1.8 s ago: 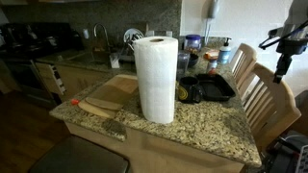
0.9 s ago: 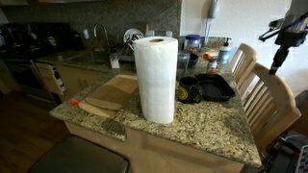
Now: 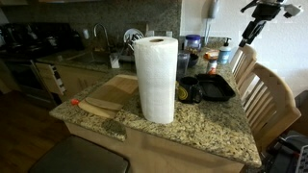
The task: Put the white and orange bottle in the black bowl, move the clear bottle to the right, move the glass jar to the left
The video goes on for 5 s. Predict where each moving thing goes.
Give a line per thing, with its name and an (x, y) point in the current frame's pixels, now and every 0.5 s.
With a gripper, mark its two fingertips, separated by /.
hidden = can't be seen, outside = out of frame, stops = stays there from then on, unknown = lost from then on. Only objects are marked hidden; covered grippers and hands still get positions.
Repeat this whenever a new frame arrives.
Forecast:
white and orange bottle: (212, 67) (212, 67) (212, 67) (212, 67) (212, 67) (211, 67) (211, 67) (210, 67) (210, 66) (217, 55) (238, 35)
gripper: (248, 43)/(242, 47) (231, 49)/(222, 51) (228, 55)/(218, 56) (224, 59)/(213, 61) (215, 62)/(203, 64) (220, 59)/(208, 60) (219, 59)/(207, 60) (216, 61)/(207, 62) (214, 61)/(208, 62) (216, 46)/(210, 47) (247, 24)/(243, 24)

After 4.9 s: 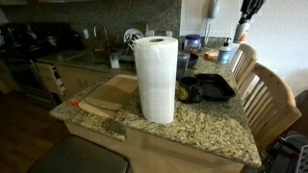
white and orange bottle: (242, 31) (213, 56) (200, 69) (195, 76) (195, 78) (215, 65) (214, 62) (207, 71) (203, 79) stops
black mug with yellow logo: (190, 90) (190, 90) (189, 92) (187, 94) stops
gripper: (245, 24)/(241, 24) (214, 46)/(210, 47) (202, 70)/(196, 72) (194, 75)/(186, 76) (199, 75)/(189, 75) (222, 55)/(211, 54) (222, 54)/(214, 51) (213, 65)/(200, 58) (217, 69)/(200, 62) (218, 69)/(201, 62) (204, 57)/(190, 46)

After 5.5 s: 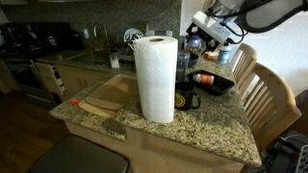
clear open-top container: (181, 66) (181, 66) (181, 66) (181, 66) (182, 64) (185, 59) (189, 53) (206, 46) (219, 54) (216, 58) (219, 58)
gripper: (201, 54)/(187, 43) (198, 53)/(184, 42) (194, 60)/(180, 52) (194, 64)/(180, 56) (193, 66)/(181, 59) (190, 64)/(185, 62) (197, 51)/(196, 50) (219, 39)/(217, 38) (232, 57)/(230, 56) (224, 59)/(223, 58) (228, 59)/(226, 58)

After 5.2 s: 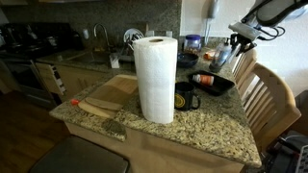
gripper: (236, 56)/(232, 53) (241, 52)/(228, 45) (224, 52)/(209, 43) (219, 54)/(204, 45) (209, 42)/(195, 30) (208, 40)/(193, 29) (199, 41)/(184, 30) (189, 35)/(175, 25) (187, 36)/(174, 26) (184, 36)/(172, 27) (180, 41)/(168, 33)

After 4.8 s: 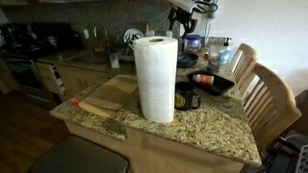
gripper: (183, 38)/(171, 30) (177, 43)/(167, 35) (180, 52)/(170, 45) (180, 51)/(170, 45) (176, 51)/(167, 43) (177, 52)/(167, 45) (178, 56)/(168, 49) (178, 58)/(169, 52) (176, 57)/(170, 53) (177, 52)/(171, 48) (188, 23)/(179, 20)

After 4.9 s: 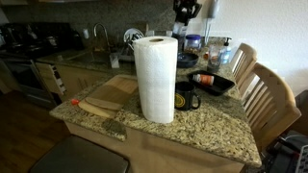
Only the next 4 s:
clear jar with black lid: (179, 33) (196, 29) (197, 42) (208, 58) (220, 66) (223, 82) (227, 96) stops
gripper: (185, 27)/(176, 23) (206, 16)/(194, 15) (203, 34)/(191, 33) (215, 51)/(202, 51) (229, 54)/(215, 53) (232, 74)/(219, 75) (239, 81)/(223, 83) (234, 73)/(213, 72) (232, 48)/(211, 39)

